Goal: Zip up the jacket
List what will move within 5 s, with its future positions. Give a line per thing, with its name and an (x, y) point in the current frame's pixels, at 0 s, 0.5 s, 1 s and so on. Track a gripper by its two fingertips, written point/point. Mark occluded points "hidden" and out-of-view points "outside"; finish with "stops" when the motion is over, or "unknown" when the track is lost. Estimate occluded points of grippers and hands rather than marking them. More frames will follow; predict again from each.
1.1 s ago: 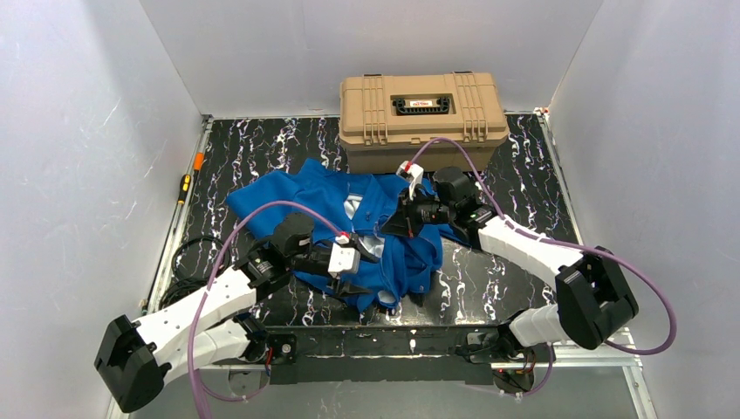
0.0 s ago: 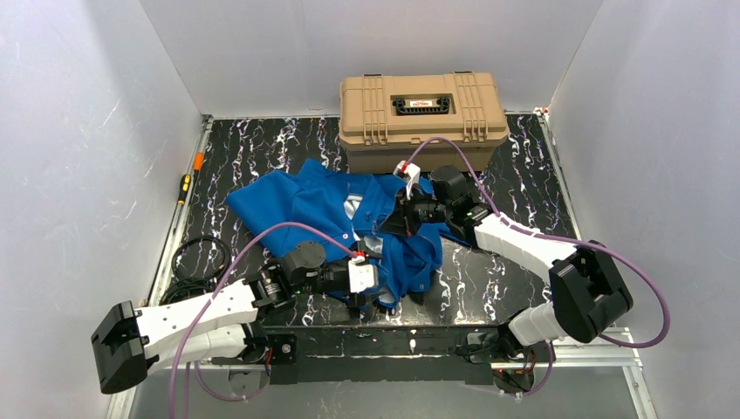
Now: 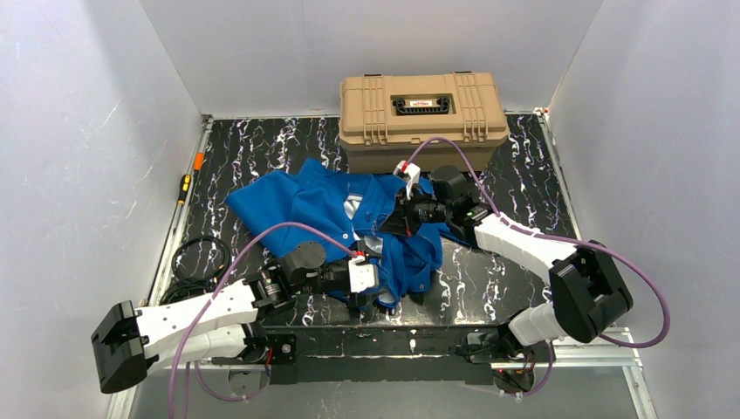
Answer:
left gripper: (380, 287)/(379, 295) (380, 286)/(378, 293) (379, 284)/(377, 292) (378, 283)/(376, 290) (377, 281)/(375, 288) (376, 280)/(374, 287) (375, 278)/(373, 285) (374, 277)/(372, 283) stops

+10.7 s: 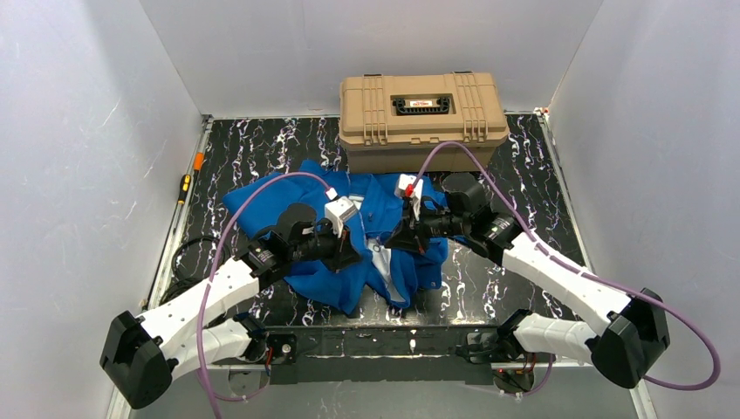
left gripper: (362, 256)/(358, 259) (362, 254)/(358, 257) (362, 252)/(358, 255) (362, 250)/(358, 253) (362, 248)/(358, 252) (362, 246)/(358, 250) (362, 244)/(358, 248) (362, 242)/(358, 246) (361, 240)/(358, 244) stops

